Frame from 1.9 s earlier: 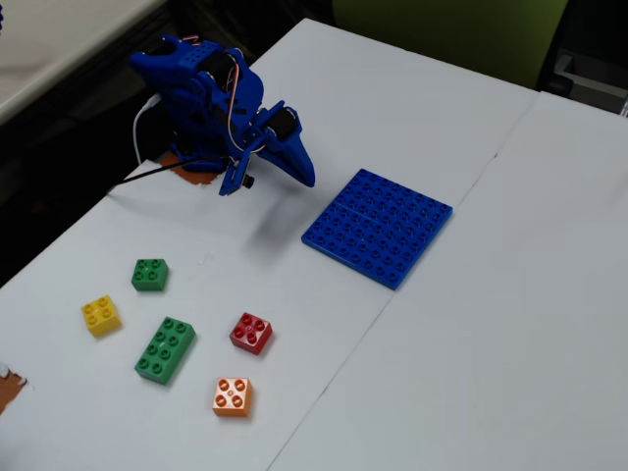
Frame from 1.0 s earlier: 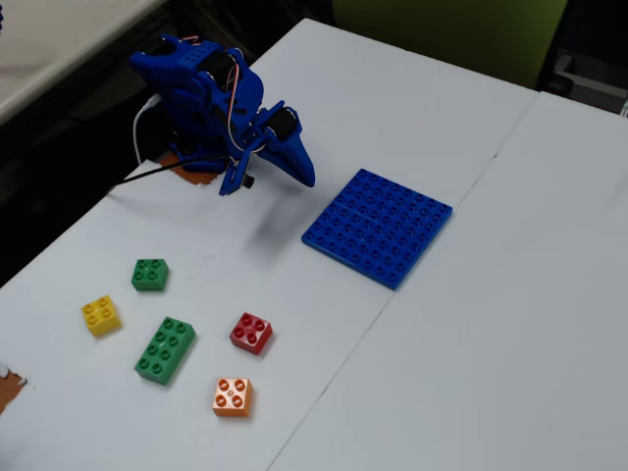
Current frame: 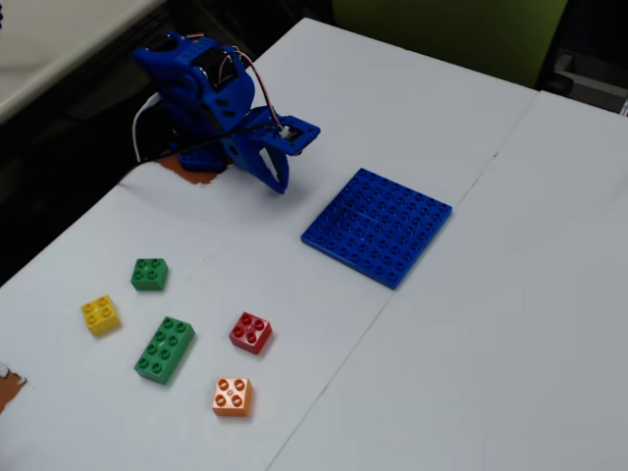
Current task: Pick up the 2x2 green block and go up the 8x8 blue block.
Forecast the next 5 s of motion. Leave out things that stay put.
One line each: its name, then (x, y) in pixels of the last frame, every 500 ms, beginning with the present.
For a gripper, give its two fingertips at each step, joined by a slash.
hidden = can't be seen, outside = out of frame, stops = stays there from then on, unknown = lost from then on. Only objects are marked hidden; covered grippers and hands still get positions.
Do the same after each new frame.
green 2x2 block: (150, 275) (150, 275) (150, 275) (150, 275) (150, 275) (150, 275) (150, 273) (168, 252) (211, 207) (255, 163) (306, 128)
blue robot gripper: (282, 193)/(286, 188) (216, 215)/(228, 198) (151, 236)/(171, 208) (132, 268)/(157, 232) (134, 292)/(159, 253) (144, 294)/(167, 258) (149, 288)/(168, 259) (169, 268)/(185, 243) (210, 224)/(227, 199) (252, 181)/(269, 156) (300, 147)/(317, 124)

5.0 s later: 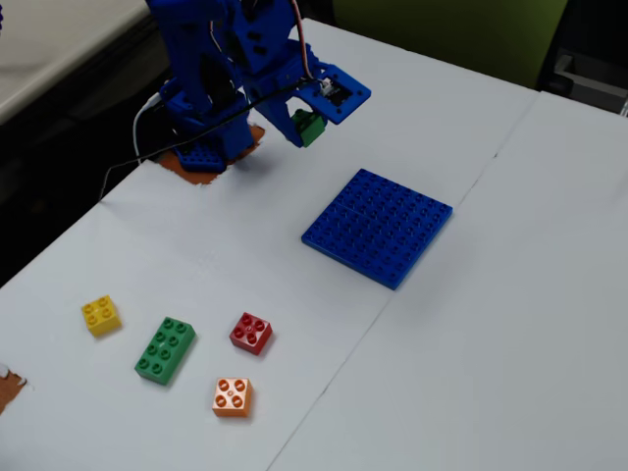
green 2x2 block: (306, 128) (345, 155) (358, 159) (365, 161) stops
blue robot gripper: (300, 147)/(317, 124) (339, 175)/(356, 151) (354, 178)/(369, 155) (363, 181)/(377, 157) stops

